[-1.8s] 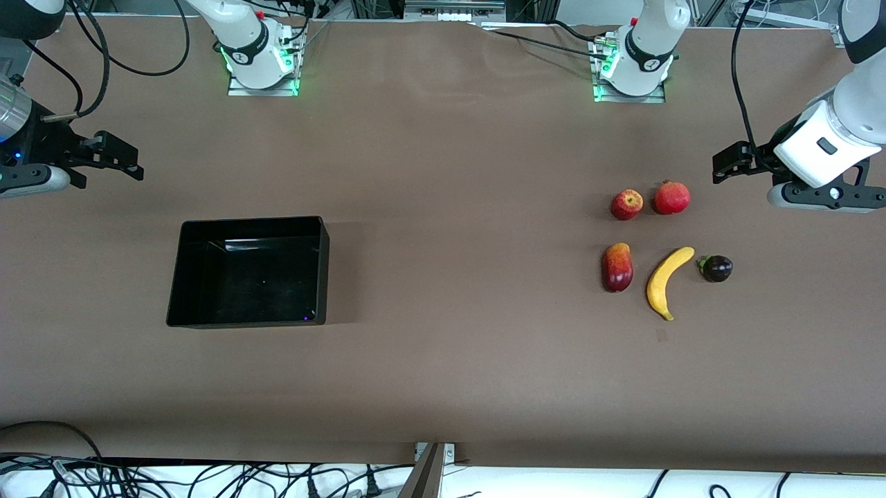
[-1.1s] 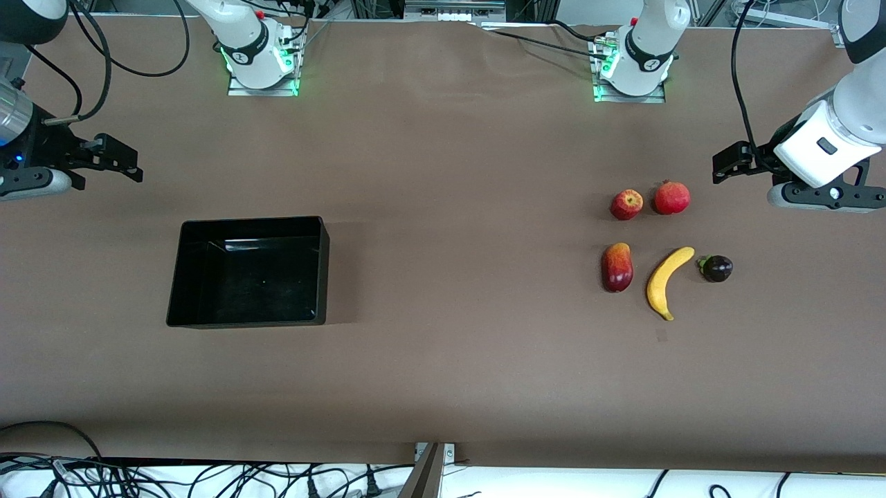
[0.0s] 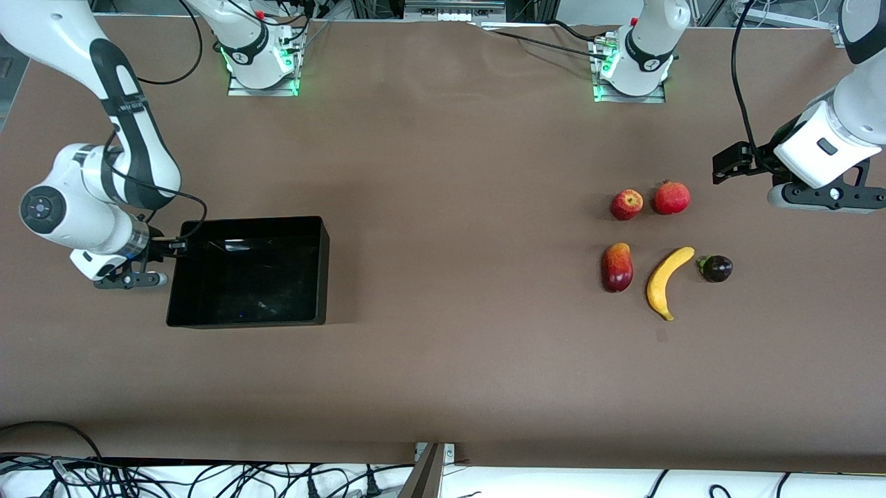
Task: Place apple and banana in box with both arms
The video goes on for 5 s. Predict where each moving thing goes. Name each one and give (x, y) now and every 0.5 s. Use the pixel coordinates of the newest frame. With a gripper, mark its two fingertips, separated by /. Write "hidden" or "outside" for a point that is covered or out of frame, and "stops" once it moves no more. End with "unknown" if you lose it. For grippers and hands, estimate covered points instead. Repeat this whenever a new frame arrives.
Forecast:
black box: (249, 271) (249, 271) (249, 278) (360, 268) (471, 256) (521, 246) (532, 246) stops
robot's left gripper: (716, 179)/(770, 182) (716, 179)/(770, 182) (716, 179)/(770, 182) (716, 179)/(770, 182) (716, 179)/(770, 182) (716, 179)/(770, 182) (715, 179)/(770, 182) (695, 178)/(748, 183) (667, 193)/(710, 208) (634, 194)/(672, 210) (614, 195)/(648, 209)
robot's right gripper: (160, 257)/(196, 256) (178, 259)/(194, 259) (188, 264)/(189, 264) (260, 269)/(261, 269) (398, 241)/(399, 241) (449, 235)/(451, 235) (459, 235)/(460, 235) (457, 238)/(463, 237) (431, 248)/(465, 245) (330, 259)/(376, 258) (224, 221)/(275, 217)

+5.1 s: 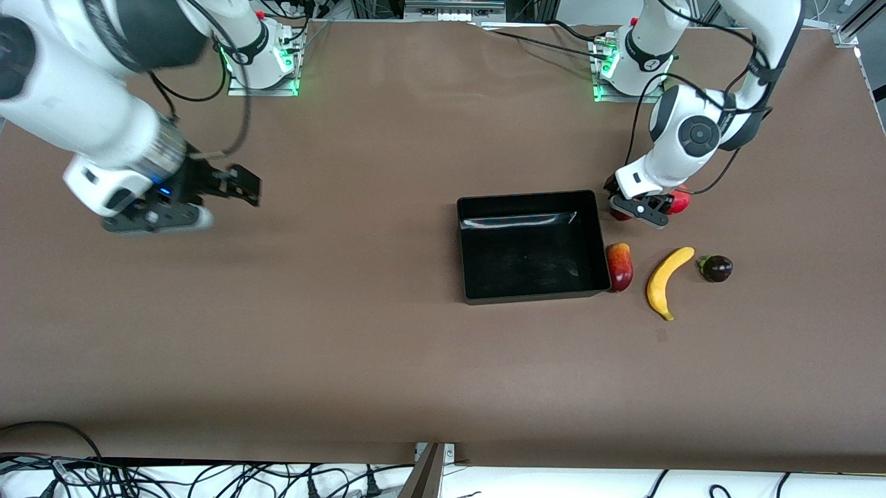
red-yellow apple: (627, 205) hidden hidden hidden (555, 224) stops
robot's left gripper: (611, 197)/(644, 211) (611, 204)/(634, 214) (630, 203)/(656, 214) (583, 211)/(614, 213) (535, 231)/(562, 229) (532, 234)/(567, 230) (597, 244)/(641, 243) (683, 263)/(725, 278) (651, 263)/(685, 281) (658, 267)/(670, 273) (668, 263)/(680, 269)
robot's right gripper: (203, 206)/(255, 202) (162, 184)/(215, 182) (145, 186)/(197, 181) (121, 189)/(173, 184) (108, 177)/(162, 171) (101, 171)/(156, 166) (89, 173)/(146, 169) stops

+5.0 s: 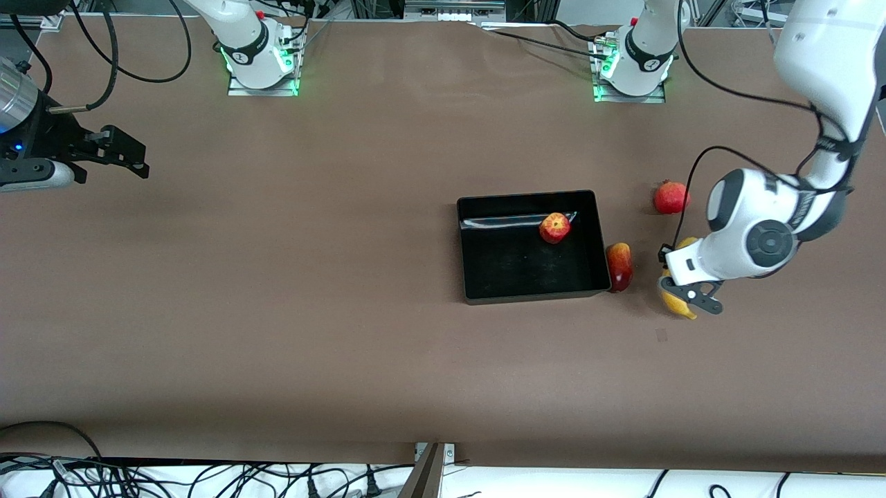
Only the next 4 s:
yellow banana: (676, 279) (598, 247) (529, 232) (504, 241) (503, 252) stops
robot's left gripper: (667, 264)/(679, 270) (612, 241)/(627, 244) (514, 234)/(528, 233) (491, 242)/(504, 242) (492, 245)/(510, 245) (544, 237)/(588, 238) (638, 217)/(691, 218) (717, 188)/(772, 189) (721, 165)/(776, 165)

